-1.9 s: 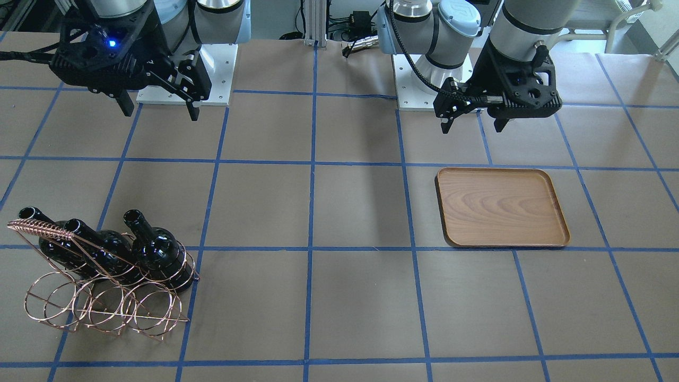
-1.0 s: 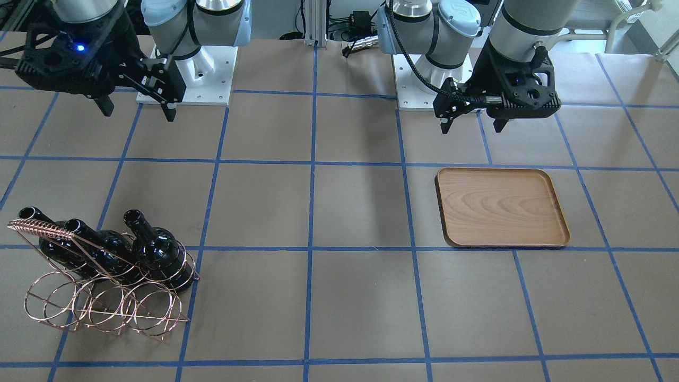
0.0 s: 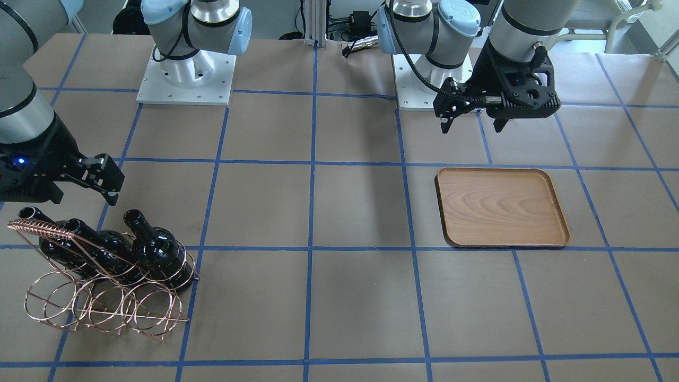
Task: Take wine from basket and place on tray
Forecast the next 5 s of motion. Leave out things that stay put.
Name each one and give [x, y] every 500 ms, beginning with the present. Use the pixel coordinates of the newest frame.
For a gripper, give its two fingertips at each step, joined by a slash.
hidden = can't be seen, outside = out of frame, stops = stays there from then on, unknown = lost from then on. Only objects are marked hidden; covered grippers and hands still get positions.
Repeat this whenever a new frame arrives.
dark wine bottle: [109, 251] [109, 251] [109, 251] [108, 250] [105, 243] [101, 236] [153, 209] [223, 174] [286, 153] [323, 170] [343, 181]
robot's left gripper: [494, 129]/[446, 131] [494, 130]/[446, 131] [494, 130]/[446, 131] [494, 130]/[446, 131] [494, 130]/[446, 131] [494, 129]/[446, 131] [495, 129]/[447, 131] [496, 130]/[448, 131] [499, 130]/[450, 131] [506, 130]/[456, 131] [524, 131]/[475, 135]
robot's right gripper: [114, 196]/[61, 194] [113, 219]/[65, 218] [110, 234]/[65, 232] [108, 237]/[75, 235] [103, 237]/[80, 236] [98, 224]/[80, 222] [69, 141]/[47, 138] [170, 85]/[149, 82] [302, 125]/[284, 123] [342, 150]/[326, 147] [354, 159]/[339, 156]

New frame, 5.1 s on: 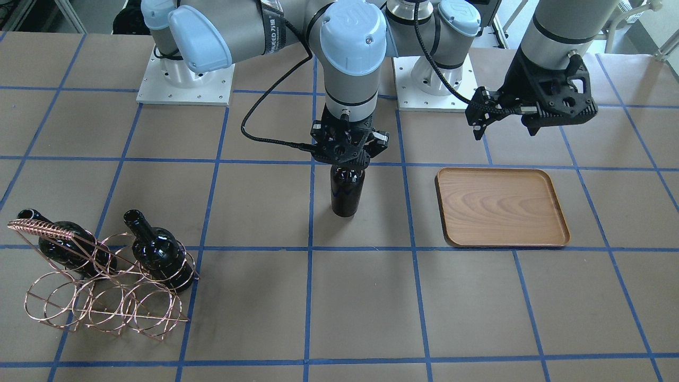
robot's left gripper: [527, 132]/[478, 136] [534, 132]/[484, 138] [530, 130]/[480, 134] [476, 128]/[425, 128] [419, 123]/[371, 117] [384, 141]/[338, 132] [373, 158]/[330, 149] [369, 167]/[332, 159] [364, 168]/[336, 162] [364, 168]/[337, 162] [359, 167]/[344, 164]
robot's right gripper: [355, 160]/[340, 157] [367, 161]/[332, 154] [323, 163]/[274, 163] [211, 125]/[153, 125] [206, 117]/[151, 116] [204, 127]/[148, 126] stops

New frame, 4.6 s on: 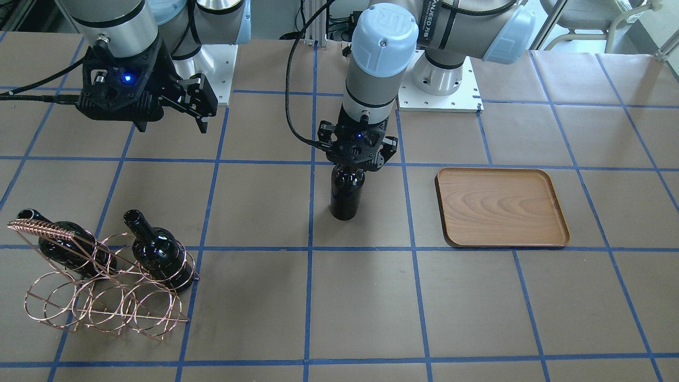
dark wine bottle: [347, 187] [359, 189] [382, 192] [439, 190] [495, 188] [520, 187] stops
robot's left gripper: [364, 168]/[337, 162] [359, 167]/[344, 164] [393, 169]/[377, 166] [466, 173]/[449, 169] [533, 169]/[516, 165] [555, 167]/[539, 163] [557, 169]/[542, 165] [556, 173]/[541, 169] [564, 169]/[536, 163] [583, 156]/[537, 153] [545, 146]/[496, 147]

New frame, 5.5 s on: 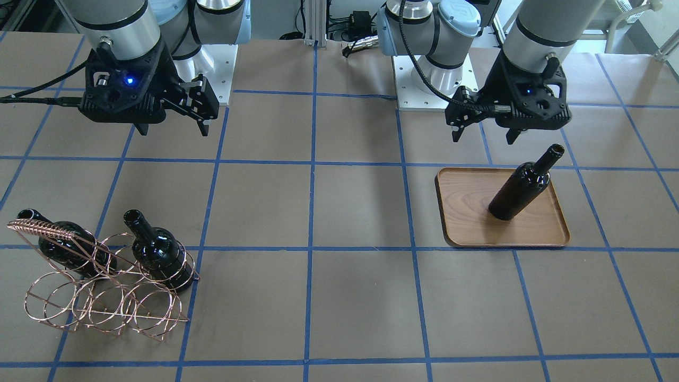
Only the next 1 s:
robot's left gripper: [494, 139]/[445, 136] [489, 128]/[439, 123] [494, 125]/[444, 121]

